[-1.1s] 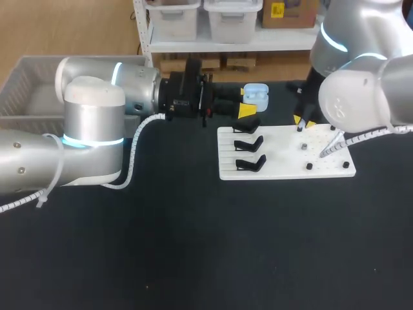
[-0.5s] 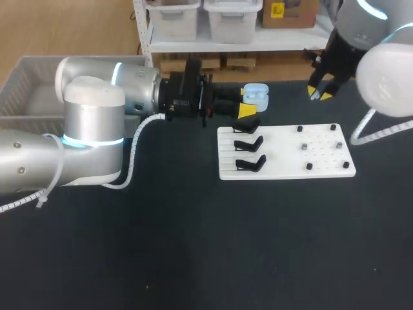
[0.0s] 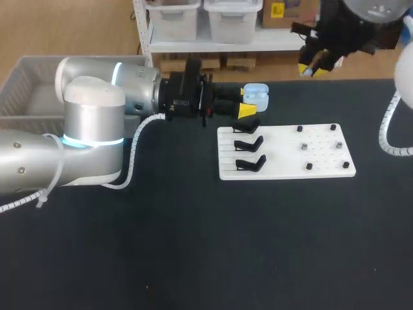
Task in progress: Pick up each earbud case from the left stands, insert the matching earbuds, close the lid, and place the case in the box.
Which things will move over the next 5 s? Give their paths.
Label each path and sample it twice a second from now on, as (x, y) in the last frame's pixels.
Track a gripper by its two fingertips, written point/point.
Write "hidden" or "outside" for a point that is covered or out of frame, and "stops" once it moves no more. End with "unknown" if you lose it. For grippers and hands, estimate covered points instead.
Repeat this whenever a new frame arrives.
light blue earbud: (307, 72) (279, 85) (270, 86) (261, 88) (253, 90) (252, 89) (253, 89) (253, 90) (253, 91) (253, 93) (252, 94)
robot's right gripper: (304, 71)/(312, 73) (276, 84)/(285, 85) (258, 94)/(267, 94) (251, 92)/(259, 91) (248, 90)/(256, 89) (248, 89)/(256, 88) (249, 89)/(257, 88) (248, 87)/(256, 86) (250, 90)/(257, 89) (249, 93)/(257, 92) (247, 94)/(255, 92)

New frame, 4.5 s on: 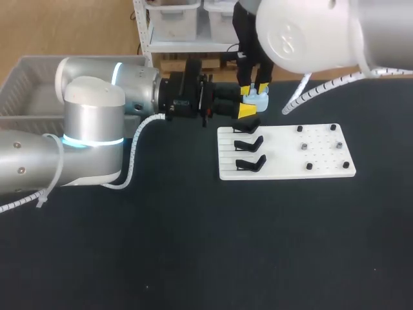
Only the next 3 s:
robot's right gripper: (249, 93)/(257, 92) (247, 94)/(255, 92) (236, 87)/(266, 84) (258, 66)/(299, 73) (263, 81)/(304, 87) (268, 88)/(311, 93) (268, 69)/(311, 77)

